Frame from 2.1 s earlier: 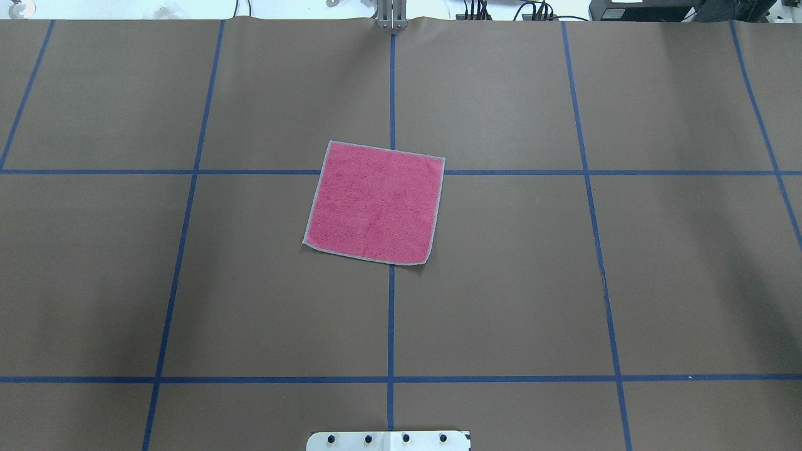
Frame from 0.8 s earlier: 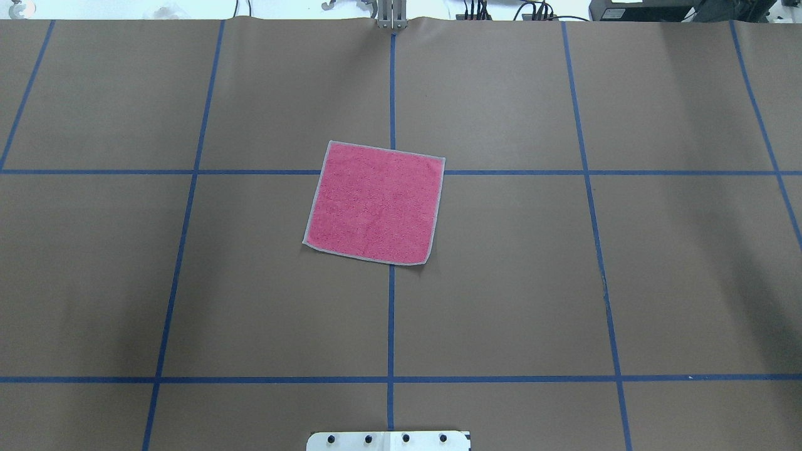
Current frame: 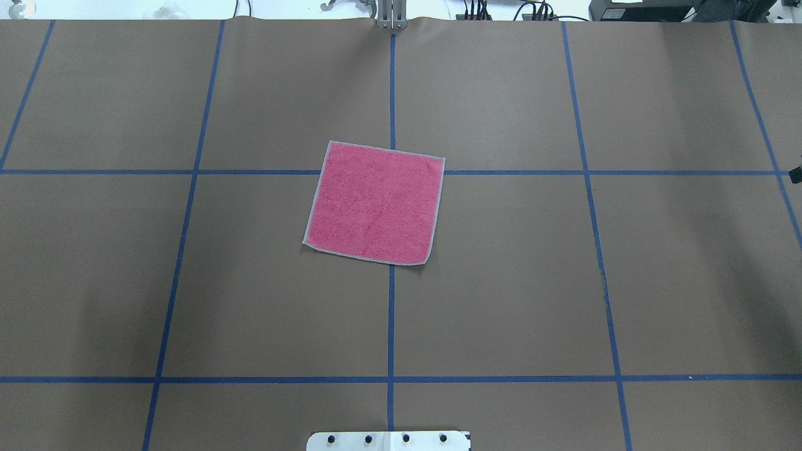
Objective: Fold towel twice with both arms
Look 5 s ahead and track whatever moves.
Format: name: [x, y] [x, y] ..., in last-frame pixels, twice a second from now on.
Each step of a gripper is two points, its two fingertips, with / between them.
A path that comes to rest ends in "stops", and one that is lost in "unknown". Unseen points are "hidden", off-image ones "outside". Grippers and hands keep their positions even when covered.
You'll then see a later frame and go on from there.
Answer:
robot's left gripper: outside outside [8, 192]/[55, 181] [82, 192]/[127, 179] [129, 189]/[175, 174] [163, 195]/[208, 180] [172, 198]/[218, 184] [181, 201]/[226, 188] [182, 203]/[227, 189] [199, 205]/[244, 190] [269, 231]/[312, 216]
robot's right gripper: [794, 179]/outside [778, 178]/outside [710, 177]/[757, 188] [591, 177]/[637, 201] [475, 215]/[513, 245] [423, 239]/[455, 267] [413, 235]/[439, 262] [412, 245]/[436, 270] [415, 252]/[433, 270] [420, 260]/[421, 261] [424, 251]/[424, 251]

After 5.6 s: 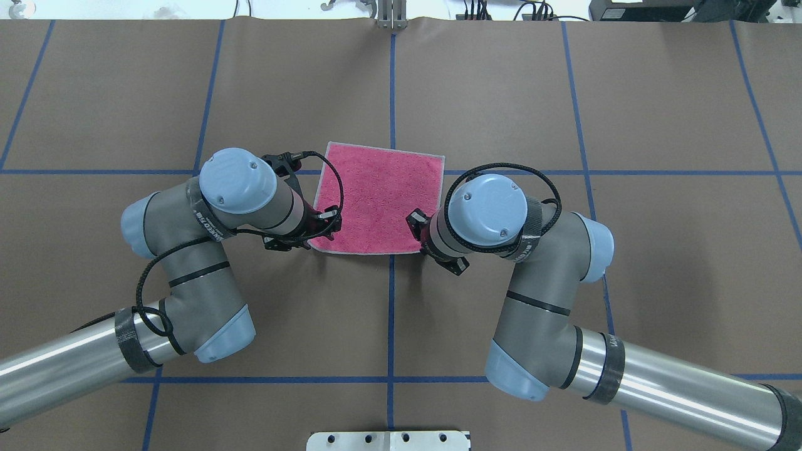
pink and grey towel: [378, 200] [378, 200] [378, 200] [379, 200] [380, 200] [390, 220] [394, 243] [398, 259] [404, 271] [406, 264] [407, 255]
robot's left gripper: [310, 246]/[330, 238] [306, 246]/[325, 239] [301, 249]/[315, 244] [307, 248]/[314, 245] [312, 245]/[313, 245] [326, 267]/[326, 267] [343, 303]/[344, 303] [346, 309]/[346, 309] [346, 309]/[346, 309] [347, 308]/[348, 308] [341, 283]/[341, 283]
robot's right gripper: [426, 250]/[426, 250] [427, 249]/[427, 249] [426, 249]/[426, 249] [427, 248]/[427, 248] [429, 248]/[429, 248] [450, 255]/[450, 255] [462, 269]/[462, 269] [463, 293]/[463, 293] [462, 316]/[462, 316] [461, 318]/[461, 318] [471, 276]/[471, 276]

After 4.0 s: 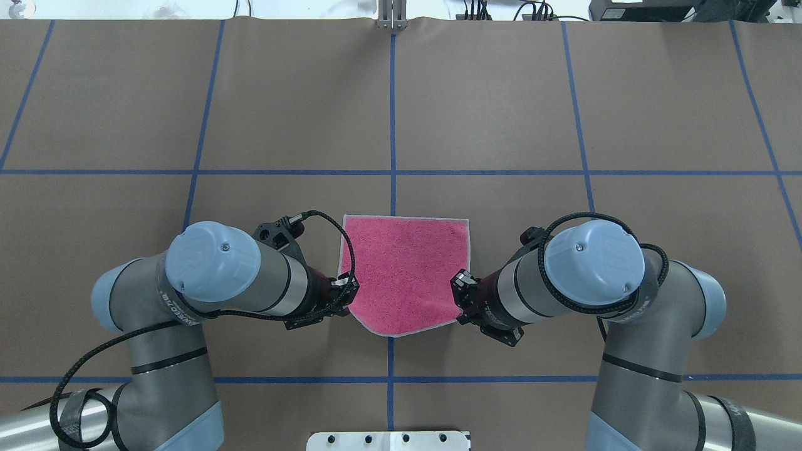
pink and grey towel: [405, 272] [406, 263] [407, 254] [405, 248] stops
robot's left gripper: [346, 309]/[346, 309] [348, 307]/[348, 307] [340, 280]/[340, 280] [337, 256]/[337, 256] [339, 241]/[340, 240] [343, 232]/[343, 232] [341, 228]/[342, 228] [339, 224]/[339, 224] [338, 223]/[338, 223] [344, 218]/[345, 218] [344, 217]/[344, 217]
robot's right gripper: [462, 318]/[462, 318] [461, 317]/[461, 317] [470, 272]/[470, 272] [464, 241]/[464, 241] [461, 229]/[461, 229] [456, 223]/[456, 223] [455, 222]/[455, 222] [458, 219]/[458, 219] stops

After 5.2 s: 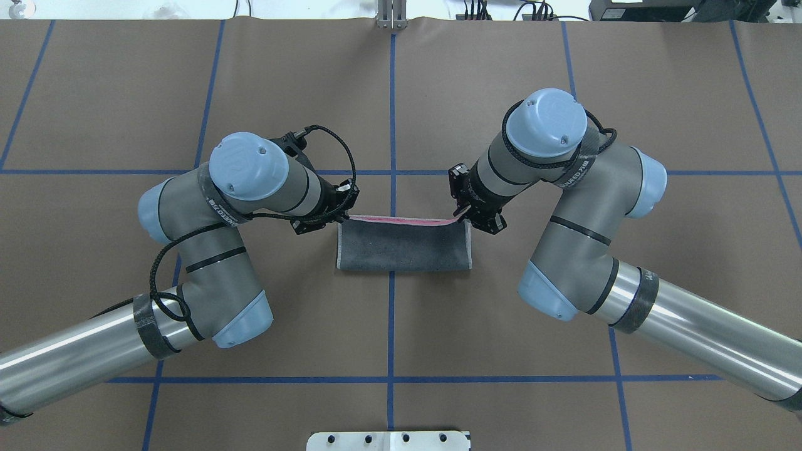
pink and grey towel: [405, 243] [405, 241] [405, 239] [405, 239] [405, 239] [405, 239] [405, 239] [405, 239] [404, 239] [401, 252] [398, 272]
robot's left gripper: [343, 217]/[345, 215] [329, 219]/[356, 200] [332, 207]/[358, 187] stops
robot's right gripper: [458, 214]/[462, 219] [451, 204]/[467, 227] [448, 198]/[475, 237] [443, 222]/[473, 258] [448, 232]/[475, 262] [449, 239]/[473, 264] [452, 243]/[470, 262] [460, 248]/[462, 251] [459, 246]/[460, 247] [448, 270]/[448, 271] [436, 306]/[437, 307]

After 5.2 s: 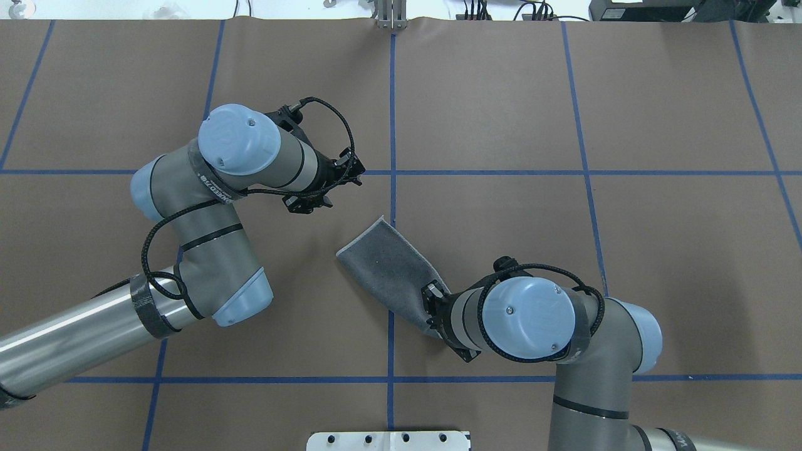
pink and grey towel: [397, 278] [400, 287] [403, 296] [403, 298] [403, 298] [404, 298] [405, 297] [406, 297] [402, 278] [397, 253] [393, 234]
robot's left gripper: [331, 202]/[358, 182] [331, 203]/[358, 182] [324, 210]/[351, 190] [327, 243]/[350, 227] [339, 269]/[358, 257] [341, 273]/[357, 263] [345, 271]/[354, 266] [350, 266]/[351, 266] [358, 232]/[359, 232] [376, 191]/[376, 191] [370, 171]/[383, 163]
robot's right gripper: [433, 322]/[433, 322] [425, 345]/[430, 352] [419, 320]/[443, 355] [441, 255]/[473, 299] [455, 226]/[487, 269] [455, 226]/[487, 268] [456, 224]/[488, 266] [460, 214]/[492, 258] [465, 204]/[497, 248] [471, 197]/[502, 240] [473, 195]/[504, 238]

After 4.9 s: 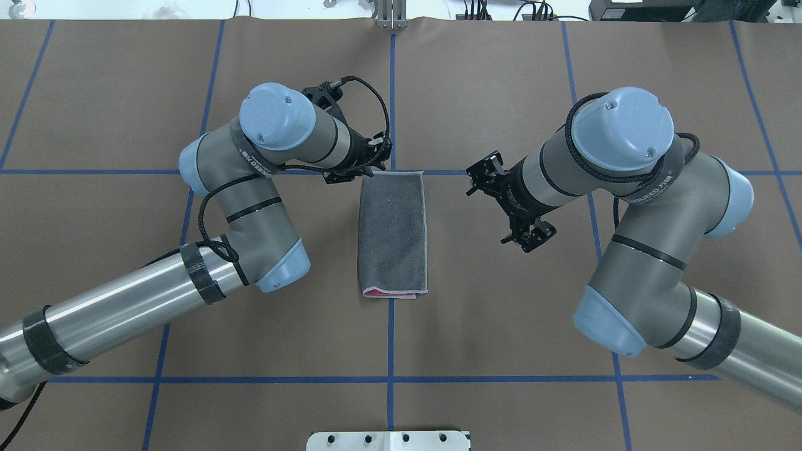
pink and grey towel: [393, 234] [393, 234] [393, 234] [393, 234] [394, 234] [394, 234] [394, 234] [393, 237] [387, 246] [381, 255] [376, 262]
robot's left gripper: [375, 172]/[380, 169] [352, 182]/[383, 162] [346, 229]/[365, 214] [353, 275]/[369, 264] [360, 288]/[375, 278] [363, 288]/[378, 279] [373, 283]/[375, 282] [377, 284]/[378, 284] [369, 282]/[370, 282] [364, 286]/[364, 286] [357, 303]/[357, 303]

